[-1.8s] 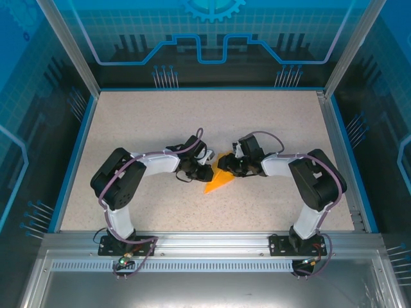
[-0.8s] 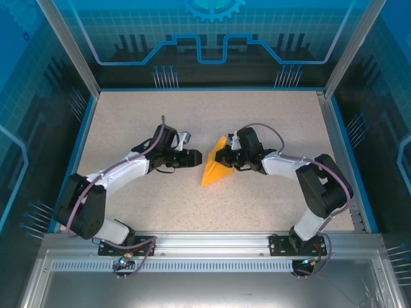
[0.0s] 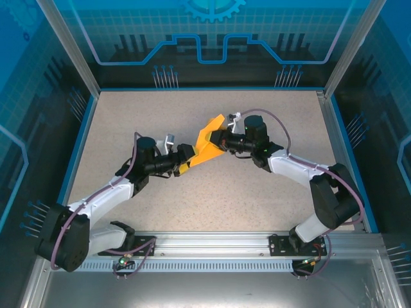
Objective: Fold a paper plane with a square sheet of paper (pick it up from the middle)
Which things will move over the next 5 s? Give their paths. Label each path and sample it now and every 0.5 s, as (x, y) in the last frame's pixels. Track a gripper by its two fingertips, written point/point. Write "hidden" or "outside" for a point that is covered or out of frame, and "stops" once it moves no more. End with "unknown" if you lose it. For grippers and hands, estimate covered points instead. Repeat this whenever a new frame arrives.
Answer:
orange folded paper: (208, 142) (208, 142) (207, 141) (200, 137) (204, 155) (207, 163) (210, 169) (212, 173) (212, 173) (214, 175) (216, 175)
robot's left gripper: (192, 164)/(198, 153) (197, 157)/(199, 153) (199, 154)/(199, 154) (185, 146)/(185, 146) (194, 165)/(194, 166) (206, 185)/(207, 188) (211, 185)/(218, 198) (173, 176)/(186, 177) (177, 179)/(190, 178) (181, 182)/(193, 180) (190, 183)/(202, 180)
robot's right gripper: (207, 138)/(207, 138) (208, 138)/(208, 138) (210, 138)/(212, 141) (233, 139)/(238, 143) (243, 142)/(249, 148) (244, 145)/(249, 150) (237, 155)/(243, 160) (212, 176)/(216, 177) (208, 183)/(210, 184) (214, 188)/(215, 188) (216, 187)/(216, 187)

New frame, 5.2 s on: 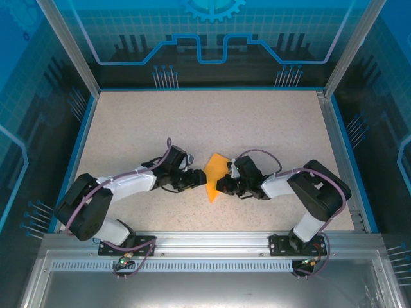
robot's left gripper: (194, 186)/(205, 182) (200, 184)/(210, 179) (203, 182)/(211, 178) (205, 179)/(210, 177) (208, 178)/(208, 178) (208, 179)/(209, 179) (212, 180)/(213, 180) (215, 181)/(215, 181) (217, 181)/(218, 181) (218, 181)/(219, 181) (223, 179)/(223, 179)
robot's right gripper: (216, 187)/(216, 187) (216, 187)/(216, 187) (216, 187)/(216, 187) (216, 187)/(216, 187) (217, 187)/(217, 187) (221, 186)/(221, 186) (221, 186)/(221, 186) (221, 186)/(221, 186) (222, 184)/(222, 184) (225, 186)/(225, 186) (225, 186)/(225, 186)

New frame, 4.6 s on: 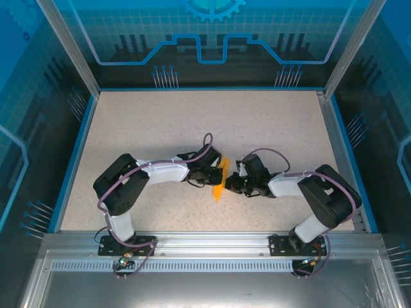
orange folded paper: (221, 176) (222, 175) (222, 174) (222, 174) (223, 172) (224, 172) (225, 171) (226, 171) (226, 170) stops
robot's left gripper: (219, 181)/(219, 181) (223, 179)/(223, 179) (224, 179)/(224, 179) (223, 178)/(224, 178) (222, 177)/(222, 177) (224, 175)/(225, 175) (225, 176)/(225, 176) (225, 175)/(226, 175) (226, 173)/(227, 173) stops
robot's right gripper: (225, 186)/(225, 186) (225, 185)/(225, 185) (225, 185)/(225, 185) (225, 185)/(225, 185) (225, 185)/(225, 185) (226, 185)/(226, 185) (233, 179)/(233, 179) (231, 178)/(231, 178) stops

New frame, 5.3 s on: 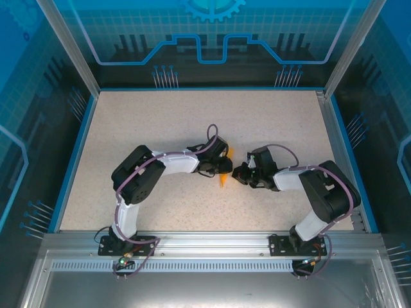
robot's left gripper: (224, 169)/(229, 169) (224, 166)/(234, 165) (228, 169)/(232, 169) (229, 170)/(232, 170) (230, 170)/(232, 170) (224, 168)/(231, 169) (219, 185)/(227, 186) (221, 185)/(226, 185) (222, 185)/(223, 185) (215, 185)/(217, 186) (210, 184)/(213, 186)
robot's right gripper: (232, 175)/(232, 175) (235, 172)/(235, 172) (241, 164)/(241, 164) (237, 163)/(238, 164) (232, 163)/(234, 165) (233, 164)/(233, 164) (232, 166)/(232, 166) (232, 166)/(232, 166) (232, 165)/(232, 165) (228, 167)/(228, 167) (226, 166)/(226, 166)

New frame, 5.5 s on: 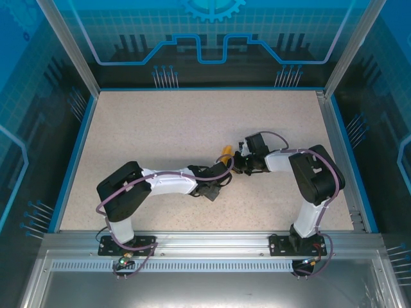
robot's left gripper: (208, 186)/(212, 189) (208, 186)/(210, 187) (209, 178)/(214, 181) (214, 176)/(216, 177) (213, 179)/(215, 180) (209, 177)/(211, 178) (209, 178)/(210, 179) (209, 178)/(211, 179) (209, 179)/(211, 179) (209, 180)/(212, 181) (206, 183)/(210, 184)

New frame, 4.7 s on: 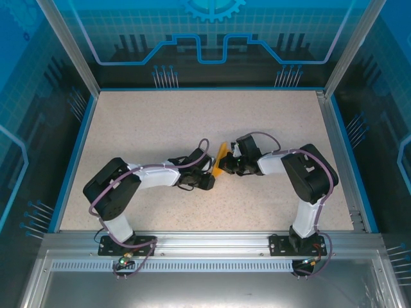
robot's right gripper: (219, 167)/(219, 167) (218, 167)/(218, 167) (218, 167)/(218, 167) (218, 167)/(218, 167) (218, 167)/(218, 167) (219, 166)/(220, 166) (212, 166)/(212, 166) (213, 168)/(213, 168) (216, 162)/(216, 162) (218, 156)/(218, 156) (222, 148)/(222, 148)

